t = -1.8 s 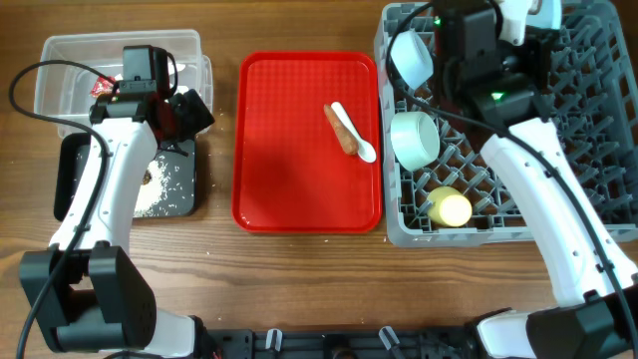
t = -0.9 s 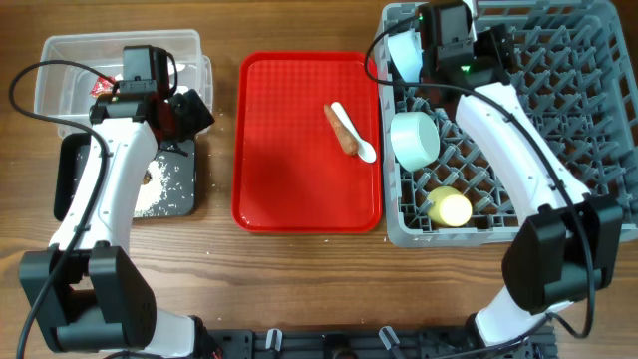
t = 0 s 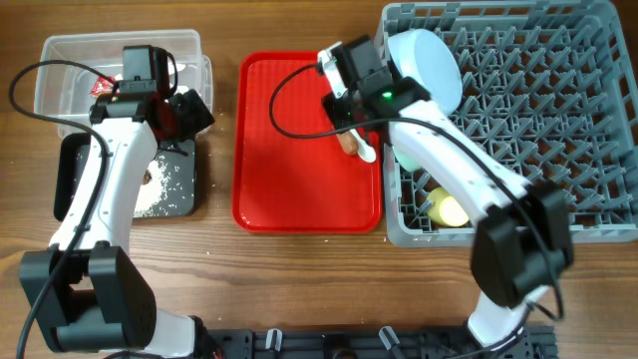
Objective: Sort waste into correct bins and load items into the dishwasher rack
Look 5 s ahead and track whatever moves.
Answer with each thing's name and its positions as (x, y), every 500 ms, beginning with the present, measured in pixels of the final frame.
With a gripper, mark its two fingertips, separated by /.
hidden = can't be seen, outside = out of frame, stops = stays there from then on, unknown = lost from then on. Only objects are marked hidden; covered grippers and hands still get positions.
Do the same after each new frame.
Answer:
white plastic spoon: (355, 134) (355, 134) (353, 136) (349, 137) (349, 137) hidden hidden (486, 169) stops
orange carrot: (341, 131) (341, 131) (323, 138) (330, 138) (330, 138) (330, 138) (330, 138) (330, 138) (329, 138) stops
robot's left gripper: (157, 143)/(200, 117) (157, 143)/(200, 117) (157, 143)/(200, 117) (157, 143)/(200, 117) (157, 143)/(200, 117) (157, 143)/(200, 117) (157, 143)/(200, 117) (157, 143)/(200, 117) (295, 110)/(341, 112) (320, 137)/(329, 140) (282, 100)/(293, 101)
robot's right gripper: (332, 105)/(349, 94) (347, 121)/(362, 112) (345, 149)/(362, 140) (342, 140)/(352, 135) (347, 140)/(350, 139) (414, 83)/(418, 82) (489, 139)/(497, 159) (498, 73)/(540, 109) (492, 85)/(541, 115) stops

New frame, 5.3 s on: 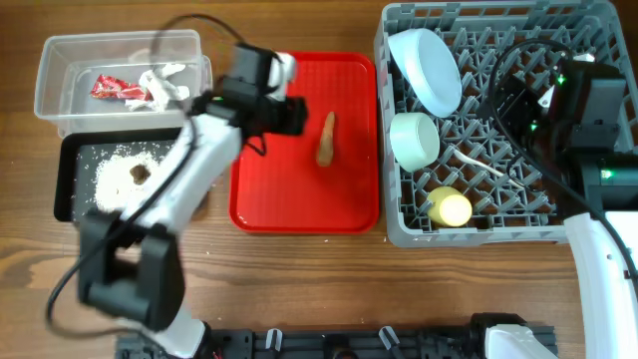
orange carrot: (326, 140) (317, 139) (181, 136) (155, 177) (152, 157) (153, 147) stops
robot's left gripper: (276, 109)/(306, 114) (315, 142)/(320, 143) (180, 121)/(186, 117) (154, 178)/(155, 166) (100, 151)/(113, 94) (99, 151)/(112, 93) (99, 151)/(112, 93) (98, 151)/(112, 93) (110, 120)/(145, 78) (160, 188)/(211, 184) (158, 192)/(208, 187)
robot's right gripper: (490, 88)/(538, 118) (490, 88)/(538, 118) (490, 88)/(538, 118) (490, 88)/(538, 118) (475, 77)/(531, 88) (527, 145)/(601, 149) (460, 173)/(513, 171) (458, 181)/(506, 182) stops

